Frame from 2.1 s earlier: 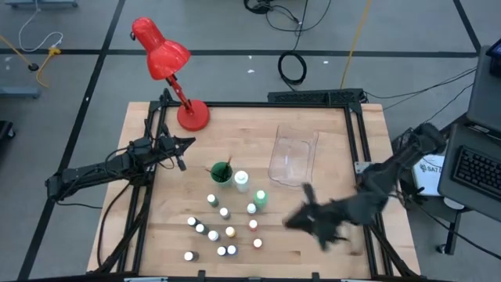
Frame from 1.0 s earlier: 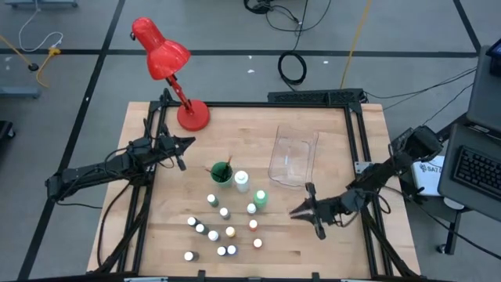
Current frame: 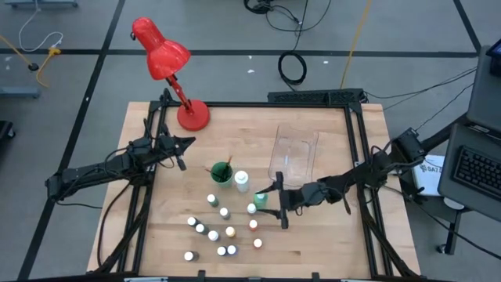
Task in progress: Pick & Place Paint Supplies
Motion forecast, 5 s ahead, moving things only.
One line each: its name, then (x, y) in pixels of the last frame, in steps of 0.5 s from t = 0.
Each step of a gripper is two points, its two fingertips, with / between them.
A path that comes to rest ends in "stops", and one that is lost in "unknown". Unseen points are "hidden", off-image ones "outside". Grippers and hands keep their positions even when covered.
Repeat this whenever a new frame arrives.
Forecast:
large green paint bottle: (260, 199) (260, 199) (260, 199) (284, 149) (289, 133) stops
robot's right gripper: (256, 209)/(255, 193) (256, 202)/(256, 189) (256, 200)/(256, 193) (282, 149)/(285, 142) (286, 126)/(289, 122) (281, 123)/(285, 119) (278, 124)/(287, 115) (270, 157)/(274, 143) (278, 186)/(279, 176) (276, 180)/(279, 170) (283, 181)/(283, 178)

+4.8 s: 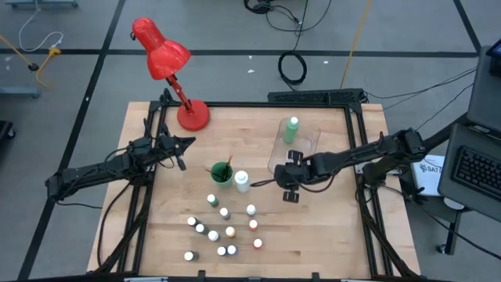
robot's right gripper: (280, 180)/(281, 175) (289, 183)/(289, 183) (289, 185)/(289, 184) (296, 184)/(296, 184) (297, 188)/(297, 188) (297, 193)/(296, 189) (297, 196)/(296, 188) (259, 181)/(259, 171) (235, 183)/(237, 169) (234, 181)/(236, 168) (234, 180)/(235, 174)

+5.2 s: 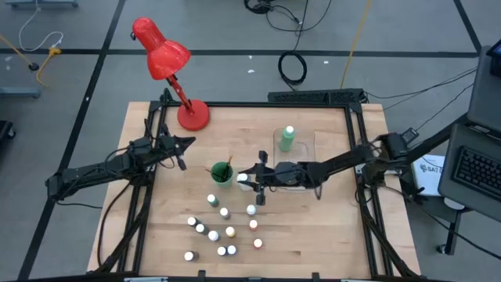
large white paint bottle: (243, 182) (277, 160) (298, 144) (301, 140) stops
robot's right gripper: (237, 180)/(237, 173) (277, 155)/(279, 149) (296, 135)/(300, 130) (297, 130)/(301, 126) (295, 129)/(300, 125) (293, 130)/(302, 120) (291, 210)/(286, 194) (272, 236)/(265, 221) (261, 245)/(254, 230) (261, 251)/(253, 237) (258, 252)/(251, 238)

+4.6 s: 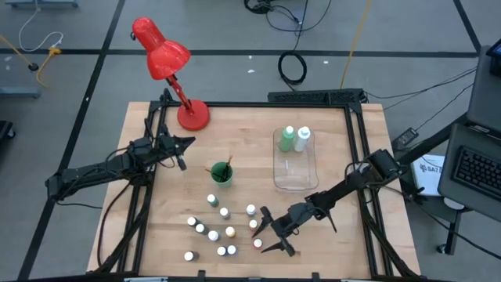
small red paint bottle: (258, 244) (257, 238) (256, 232) (256, 226) (279, 165) (285, 155) stops
robot's left gripper: (195, 138)/(195, 138) (195, 137)/(195, 138) (195, 137)/(195, 138) (195, 137)/(195, 138) (195, 137)/(195, 138) (195, 137)/(195, 138) (195, 137)/(195, 138) (195, 137)/(195, 138) (195, 138)/(195, 139) (199, 151)/(199, 152) (201, 159)/(201, 160)
robot's right gripper: (260, 253)/(252, 239) (258, 251)/(250, 238) (256, 249)/(252, 242) (255, 231)/(253, 224) (277, 161)/(279, 155) (283, 151)/(286, 146) (277, 153)/(279, 149) (274, 152)/(279, 144) (276, 195)/(273, 181) (266, 202)/(267, 189) (267, 207)/(267, 194)

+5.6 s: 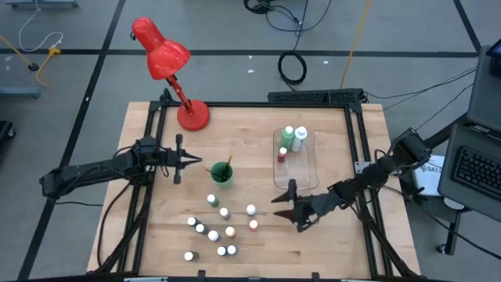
robot's left gripper: (202, 159)/(202, 160) (199, 138)/(199, 139) stops
robot's right gripper: (273, 215)/(271, 204) (265, 200)/(266, 188) (265, 199)/(265, 187) (265, 206)/(264, 194) (264, 202)/(263, 193) (264, 201)/(263, 194) (264, 201)/(263, 194) (263, 199)/(263, 191) (253, 210)/(250, 198) (249, 214)/(246, 202) (250, 215)/(247, 208)

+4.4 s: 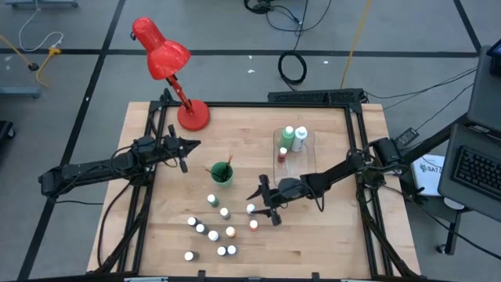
small dark paint bottle: (250, 210) (251, 212) (251, 212) (252, 211) (277, 186) (292, 158) (293, 154) stops
robot's right gripper: (249, 212)/(245, 200) (250, 215)/(247, 206) (249, 214)/(247, 208) (249, 214)/(247, 208) (275, 192)/(275, 185) (294, 154)/(297, 149) (291, 148)/(294, 143) (289, 148)/(294, 140) (271, 185)/(269, 171) (250, 222)/(245, 209) (256, 228)/(249, 215)

